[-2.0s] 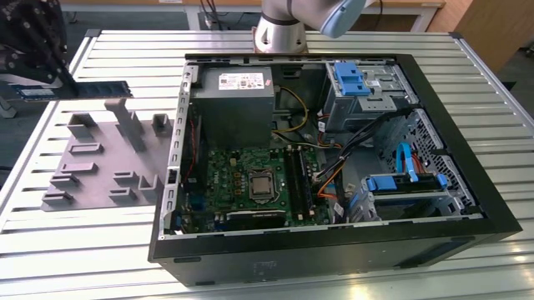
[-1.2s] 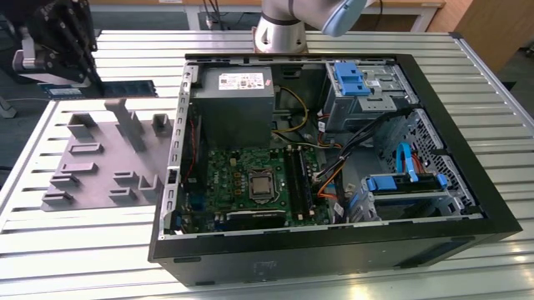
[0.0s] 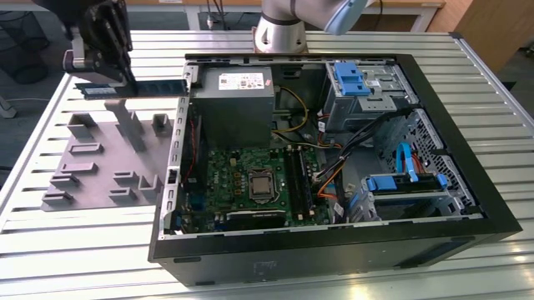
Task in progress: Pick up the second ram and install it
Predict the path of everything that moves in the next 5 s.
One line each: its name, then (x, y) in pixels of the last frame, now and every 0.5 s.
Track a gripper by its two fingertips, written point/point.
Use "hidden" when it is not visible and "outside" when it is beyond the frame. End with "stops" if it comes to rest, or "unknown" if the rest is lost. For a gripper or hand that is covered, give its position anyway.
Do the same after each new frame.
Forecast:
blue RAM stick: (133, 89) (145, 89) (157, 89) (170, 88) (181, 88) (193, 88) (203, 88) (213, 88) (222, 88) (231, 87) (241, 87)
gripper: (134, 99)/(133, 101) (145, 98)/(145, 101) (157, 98)/(157, 100) (169, 98)/(169, 100) (180, 98)/(180, 100) (191, 98)/(191, 100) (201, 97)/(200, 100) (209, 97)/(209, 99) (218, 97)/(218, 99) (228, 97)/(228, 99) (237, 97)/(237, 99)

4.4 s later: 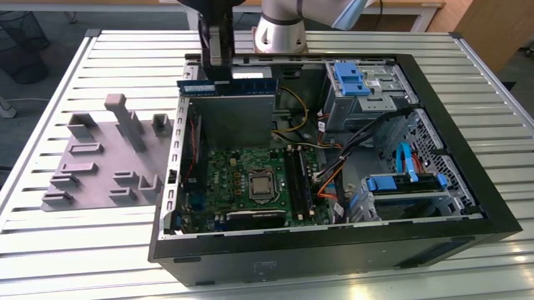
blue RAM stick: (229, 88) (239, 87) (250, 87) (261, 87) (274, 87) (287, 86) (299, 86) (306, 86) (312, 86) stops
gripper: (226, 97)/(226, 99) (235, 97)/(235, 99) (245, 96)/(245, 99) (256, 96)/(257, 98) (268, 96)/(269, 98) (280, 96)/(280, 98) (293, 96)/(293, 98) (304, 95)/(304, 97) stops

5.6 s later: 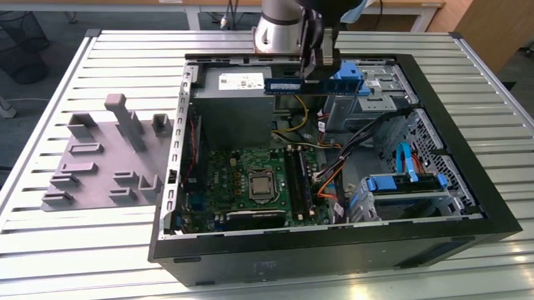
blue RAM stick: (313, 88) (313, 89) (314, 90) (314, 90) (314, 92) (314, 93) (314, 95) (313, 96) (313, 98) stops

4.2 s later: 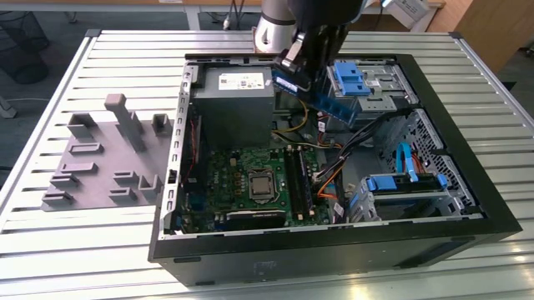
blue RAM stick: (313, 98) (312, 100) (312, 102) (311, 103) (310, 105) (309, 107) (308, 108) stops

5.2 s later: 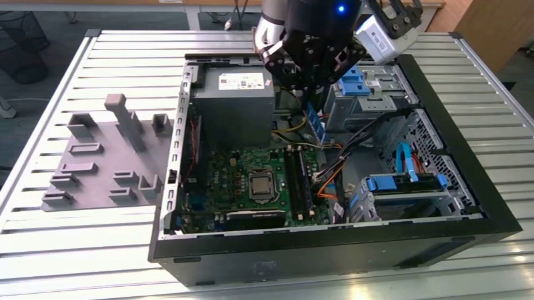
blue RAM stick: (306, 111) (305, 114) (305, 117) (304, 121) (303, 124) (303, 127) (302, 131) (301, 136) (301, 139) (300, 142) (300, 143)
gripper: (304, 111)/(301, 112) (303, 115)/(301, 115) (303, 119)/(300, 119) (302, 120)/(299, 120) (302, 122)/(299, 122) (302, 125)/(299, 125) (301, 127)/(299, 128) (300, 131)/(298, 131) (300, 134)/(297, 134) stops

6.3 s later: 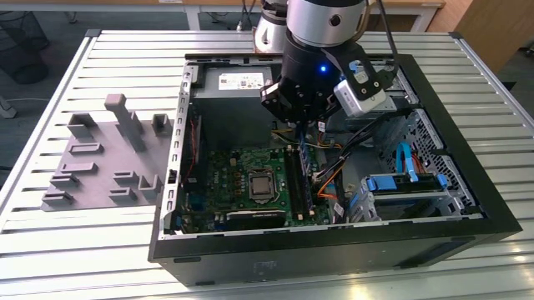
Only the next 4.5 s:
blue RAM stick: (300, 147) (300, 152) (300, 156) (300, 160) (300, 164) (300, 166) (300, 168) (300, 169) (300, 170) (300, 174)
gripper: (299, 139)/(296, 140) (299, 143)/(296, 143) (298, 147)/(296, 147) (298, 150)/(295, 150) (297, 153)/(295, 153) (297, 156)/(295, 156) (297, 156)/(295, 156) (297, 156)/(295, 156) (296, 158)/(294, 158) (296, 161)/(294, 161)

